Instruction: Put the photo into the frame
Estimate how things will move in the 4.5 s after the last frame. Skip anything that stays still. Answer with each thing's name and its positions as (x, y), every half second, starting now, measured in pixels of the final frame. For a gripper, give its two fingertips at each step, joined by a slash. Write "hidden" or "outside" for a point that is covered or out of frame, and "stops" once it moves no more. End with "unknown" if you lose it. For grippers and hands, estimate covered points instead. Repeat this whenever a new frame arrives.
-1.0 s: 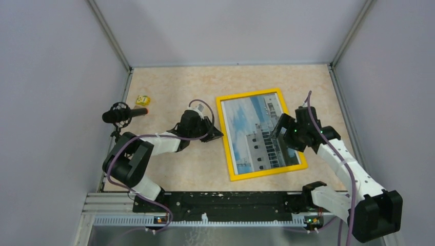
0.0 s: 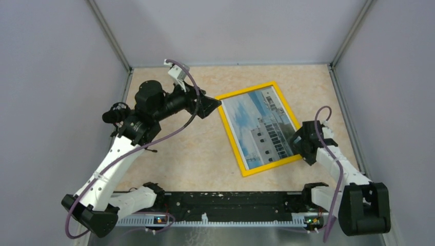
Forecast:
yellow picture frame with photo: (260, 127) (264, 122) (264, 122) (268, 119) (280, 112) (287, 108) (290, 103) stops
robot's left gripper: (206, 92)/(221, 101) (187, 99)/(205, 106) (177, 98)/(197, 103) (178, 98)/(197, 103) (182, 98)/(200, 105) (183, 99)/(202, 105) (184, 99)/(202, 105) (187, 99)/(205, 104) (154, 82)/(174, 89) (153, 87)/(173, 92)
robot's right gripper: (291, 143)/(305, 157) (262, 113)/(282, 116) (234, 150)/(249, 144) (243, 151)/(257, 147) (278, 143)/(297, 146) (276, 142)/(296, 147) (291, 136)/(309, 143) (273, 110)/(296, 112) (323, 111)/(343, 109) (326, 117)/(346, 114)

